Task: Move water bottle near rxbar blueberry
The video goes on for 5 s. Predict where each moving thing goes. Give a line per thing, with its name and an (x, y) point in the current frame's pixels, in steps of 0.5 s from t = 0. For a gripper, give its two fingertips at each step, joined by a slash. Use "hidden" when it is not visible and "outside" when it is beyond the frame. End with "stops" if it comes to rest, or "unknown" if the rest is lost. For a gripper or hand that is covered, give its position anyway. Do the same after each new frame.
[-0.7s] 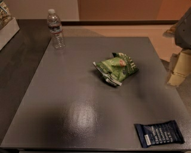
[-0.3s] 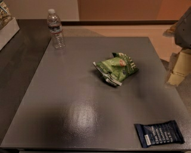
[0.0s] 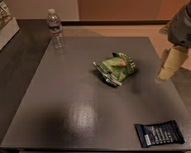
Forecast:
robot gripper with yellow fingers: (160, 81)/(160, 32) (141, 65)/(149, 24) (125, 53)/(139, 18) (111, 44)/(128, 13) (97, 44)/(117, 15) (84, 44)/(107, 17) (74, 40)/(97, 18) (71, 39)/(94, 18) (65, 38)/(87, 19) (59, 36)/(79, 20) (52, 35)/(71, 21)

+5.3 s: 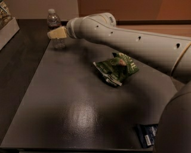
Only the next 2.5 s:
robot gripper with yellow fingers: (48, 35)/(67, 22) (47, 33)/(62, 22) (45, 31)/(55, 22) (52, 27)/(58, 22) (64, 22)/(66, 20) (68, 19)/(70, 18)

